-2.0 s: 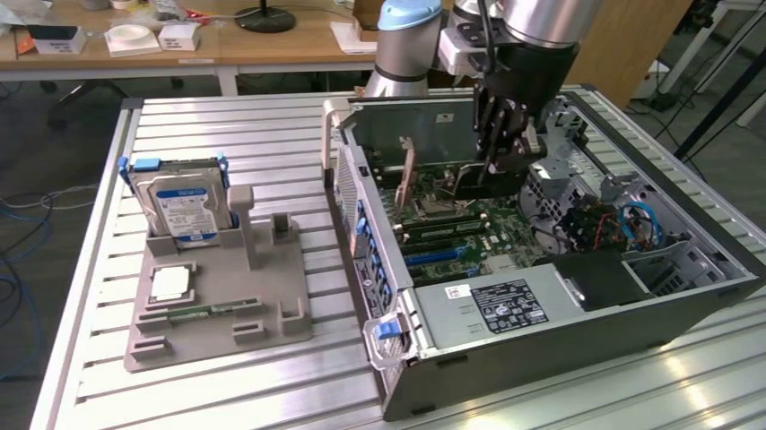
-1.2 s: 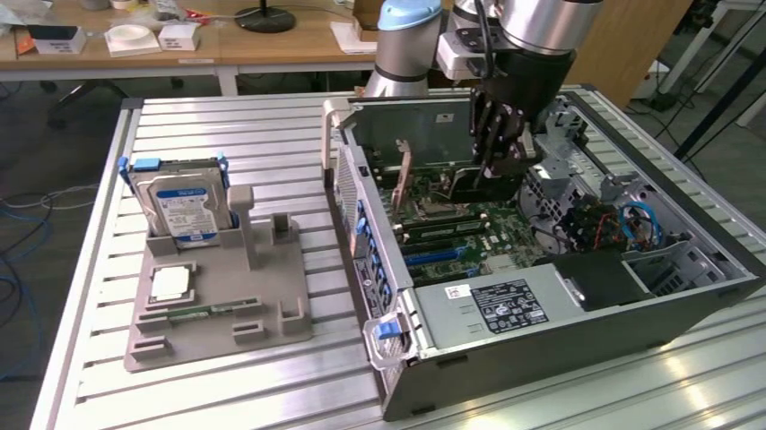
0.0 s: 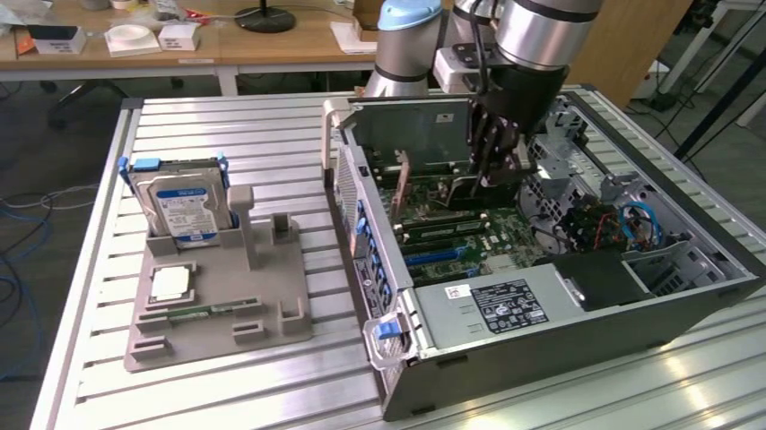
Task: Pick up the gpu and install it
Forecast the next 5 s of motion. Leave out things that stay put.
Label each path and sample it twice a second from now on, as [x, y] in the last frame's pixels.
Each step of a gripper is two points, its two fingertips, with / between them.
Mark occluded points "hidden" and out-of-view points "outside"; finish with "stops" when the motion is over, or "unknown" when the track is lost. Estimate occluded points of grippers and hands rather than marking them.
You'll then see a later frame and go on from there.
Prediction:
graphics card: [455, 195] [455, 200] [454, 205] [454, 210] [454, 212] [454, 214] [452, 218] [449, 224] [448, 226] stops
gripper: [471, 183]/[475, 192] [470, 187]/[474, 197] [469, 193]/[473, 202] [469, 199]/[474, 209] [469, 202]/[473, 211] [469, 203]/[473, 212] [467, 208]/[471, 217] [464, 213]/[468, 222] [462, 215]/[466, 225] stops

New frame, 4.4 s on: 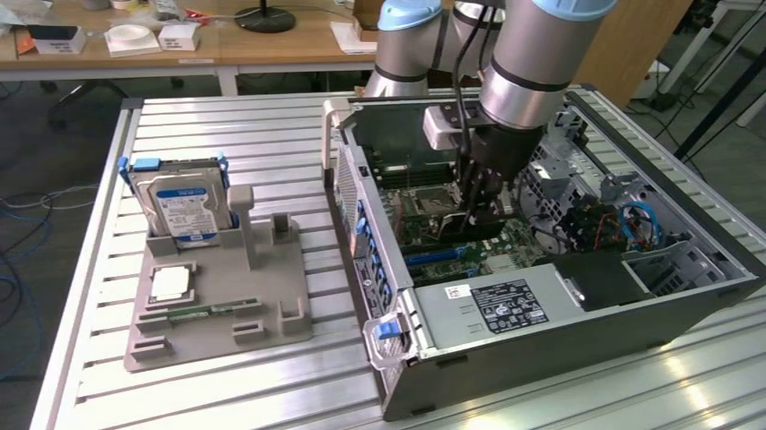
graphics card: [446, 228] [445, 230] [444, 233] [443, 235] [441, 237] [438, 239] stops
gripper: [460, 217]/[464, 227] [460, 218]/[464, 227] [459, 221]/[463, 230] [457, 225]/[460, 234] [453, 227]/[456, 236] [449, 229]/[452, 238] stops

